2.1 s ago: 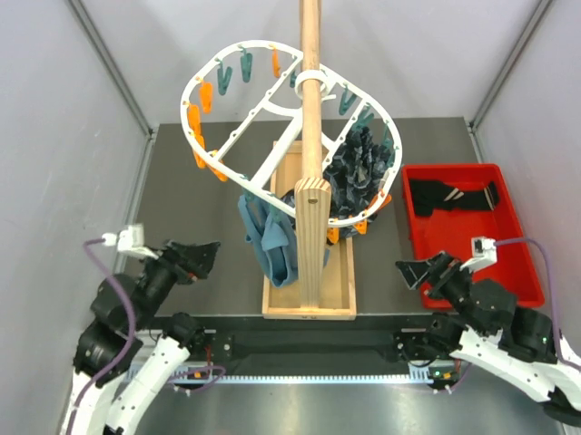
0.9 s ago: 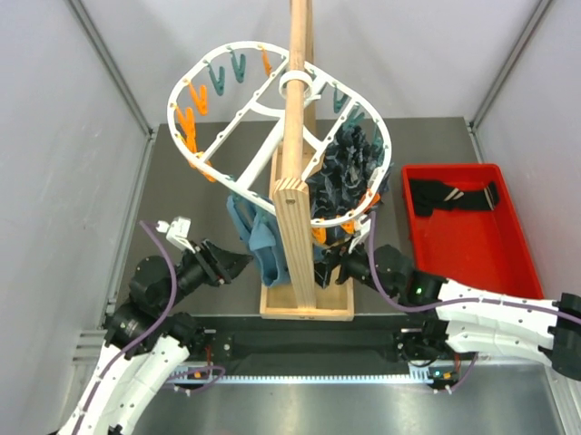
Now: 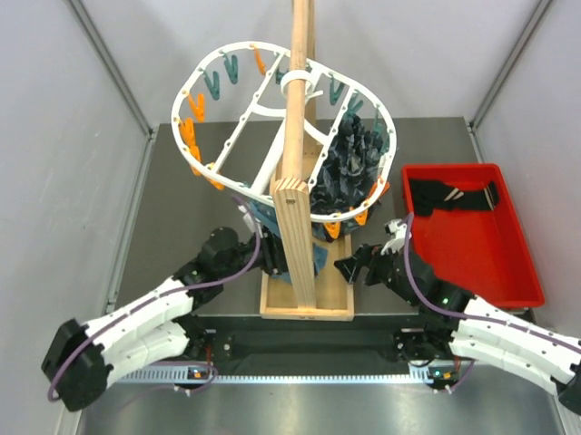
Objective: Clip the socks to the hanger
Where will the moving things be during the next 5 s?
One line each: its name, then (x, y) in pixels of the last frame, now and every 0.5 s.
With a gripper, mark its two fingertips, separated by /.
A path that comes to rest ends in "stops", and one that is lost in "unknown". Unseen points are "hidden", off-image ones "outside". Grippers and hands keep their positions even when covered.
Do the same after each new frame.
white clip hanger: (283, 131) (286, 142) (287, 142) (287, 143) (286, 143) (283, 143) (274, 141) (277, 141) (286, 141) stops
blue garment: (289, 242) (312, 243) (316, 241) (321, 241) (329, 234) (337, 213) (334, 193) (336, 194) (345, 201) (349, 203) (350, 203)
dark patterned garment: (345, 174) (338, 165) (335, 166) (334, 164) (330, 159) (312, 147) (279, 140) (277, 141) (284, 146) stops
robot's left gripper: (300, 257)/(308, 259) (332, 250)/(340, 253) (336, 248)/(343, 251) (330, 247)/(339, 251) (285, 262)/(295, 266) (281, 271)/(291, 275) (277, 268)/(287, 270) (289, 258)/(298, 260) (293, 256)/(299, 257) (295, 258)/(299, 259) (288, 253)/(291, 255)
robot's right gripper: (336, 262)/(359, 258) (324, 269)/(341, 258) (325, 267)/(338, 254) (333, 246)/(333, 246) (367, 207)/(367, 207) (347, 169)/(348, 169) (332, 157)/(333, 157) (335, 172)/(342, 172) (355, 193)/(373, 194) (378, 226)/(398, 225) (379, 231)/(393, 221)

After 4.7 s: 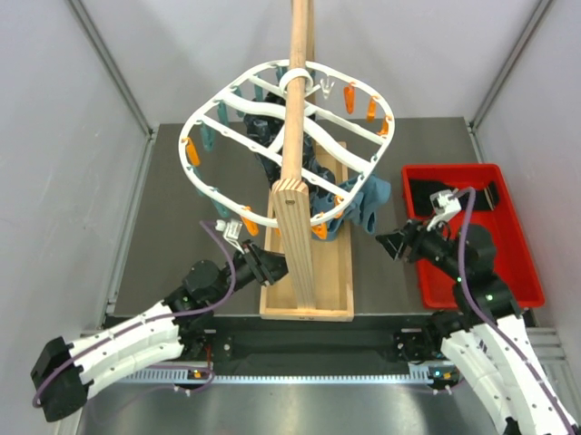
white clip hanger: (286, 141) (286, 141) (286, 141) (286, 141) (284, 140) (281, 126) (280, 110) (279, 99) (282, 92) (299, 110) (294, 119)
blue garment: (350, 203) (350, 203) (350, 203) (350, 203) (346, 200) (345, 198) (349, 190) (349, 185) (350, 181) (355, 182) (353, 186)
dark patterned garment: (285, 146) (285, 146) (285, 146) (285, 146) (283, 145) (281, 138) (280, 128) (279, 120) (279, 115) (287, 130) (289, 136)
robot's left gripper: (296, 257)/(300, 259) (266, 252)/(269, 260) (221, 223)/(218, 236) (221, 199)/(222, 195) (229, 185)/(231, 181) (235, 167)/(238, 163) (244, 145)/(249, 142) (255, 133)/(259, 129) (255, 152)/(259, 148) (246, 170)/(255, 165) (233, 203)/(243, 202)
robot's right gripper: (377, 235)/(393, 230) (386, 224)/(401, 209) (381, 200)/(393, 190) (373, 175)/(385, 174) (366, 154)/(371, 156) (361, 140)/(365, 143) (366, 122)/(369, 123) (378, 114)/(383, 116) (373, 163)/(383, 159) (341, 207)/(351, 199) (342, 206)/(353, 197)

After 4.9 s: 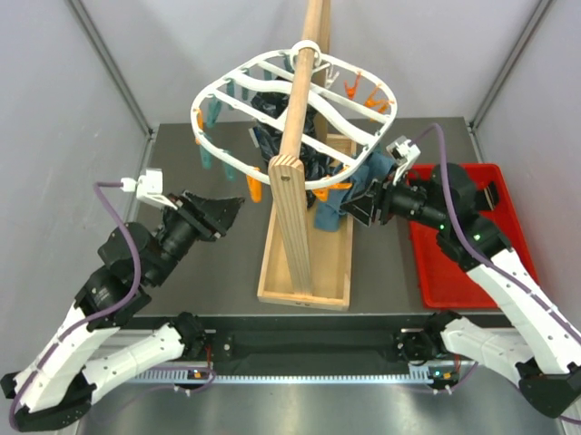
white clip hanger: (293, 119) (296, 118) (297, 120) (297, 121) (301, 121) stops
robot's left gripper: (233, 199)/(243, 197) (266, 223)/(274, 224) (295, 201)/(304, 203) (299, 197)/(306, 199) (301, 201)/(305, 204) (308, 201)/(312, 204) (280, 196)/(282, 196) (278, 207)/(280, 208) (282, 202)/(282, 205) (298, 198)/(298, 200) (301, 195)/(302, 196)
robot's right gripper: (341, 205)/(352, 197) (346, 209)/(357, 199) (345, 208)/(353, 194) (341, 208)/(349, 190) (339, 211)/(346, 193) (333, 209)/(340, 192) (335, 207)/(342, 189) (335, 221)/(342, 200) (332, 225)/(335, 215) (328, 209)/(331, 198) (321, 207)/(325, 193)

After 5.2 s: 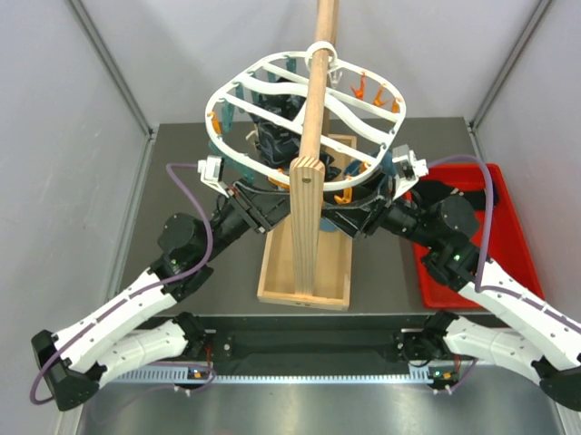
white clip hanger: (305, 120) (305, 120) (306, 121) (306, 121) (306, 121) (308, 120) (307, 117) (307, 115) (307, 109) (310, 102) (310, 102)
robot's left gripper: (303, 193)/(304, 194) (303, 188)/(304, 188) (300, 188)/(301, 188) (300, 188)/(301, 189) (304, 190)/(305, 190) (306, 188)/(307, 188) (307, 188)/(308, 188) (311, 184)/(312, 186) (294, 180)/(296, 181) (277, 180)/(279, 180) (294, 182)/(297, 182)
robot's right gripper: (317, 208)/(321, 195) (317, 202)/(319, 197) (326, 219)/(335, 198) (337, 229)/(342, 220) (328, 216)/(334, 202) (317, 211)/(326, 194) (319, 201)/(321, 196) (320, 199)/(320, 198) (316, 192)/(317, 190) (314, 185)/(315, 184) (314, 185)/(315, 184)

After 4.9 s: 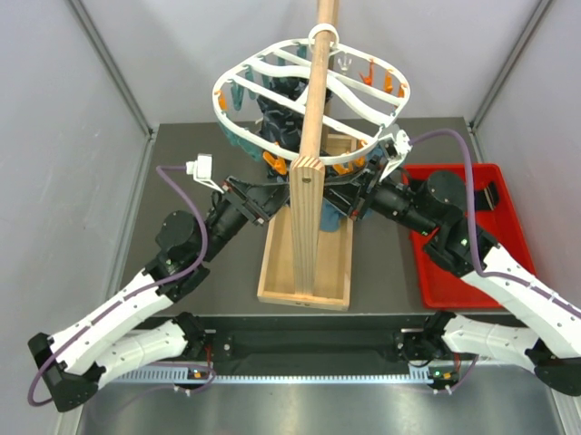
robot's left gripper: (293, 183)/(296, 183) (306, 177)/(311, 175) (309, 166)/(317, 168) (318, 162)/(328, 167) (315, 159)/(323, 163) (317, 160)/(322, 162) (316, 160)/(320, 161) (311, 161)/(314, 161) (311, 163)/(315, 163) (313, 166)/(317, 166) (305, 165)/(309, 166)
robot's right gripper: (314, 185)/(315, 184) (316, 185)/(317, 184) (320, 181)/(321, 180) (320, 182)/(321, 181) (320, 183)/(321, 182) (316, 188)/(325, 178) (331, 192)/(350, 174) (326, 190)/(340, 175) (378, 213)/(402, 203) (421, 219)/(445, 227) (444, 199)/(461, 217)

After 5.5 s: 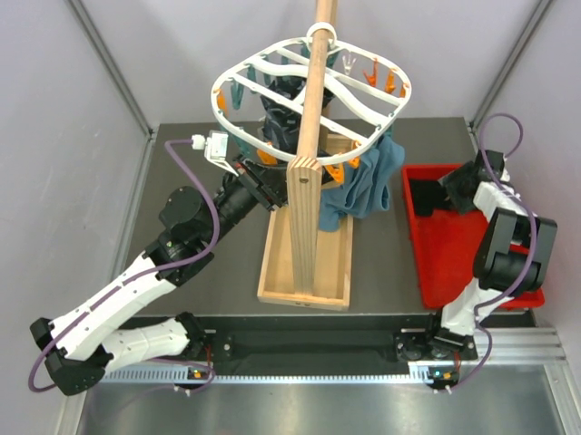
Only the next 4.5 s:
black sock with stripes: (436, 196) (435, 195) (436, 201) (455, 215) (461, 222) stops
black sock with stripes: (465, 198) (465, 198) (465, 199) (463, 200) (490, 186) (460, 196) (438, 204) stops
robot's right gripper: (438, 187)/(449, 205) (438, 189)/(446, 200) (440, 195)/(441, 195) (468, 188)/(468, 188) (504, 165)/(506, 166) (455, 187)/(460, 187) (444, 174)/(461, 180) (467, 185)/(484, 197) (465, 194)/(482, 206) (463, 196)/(475, 203)

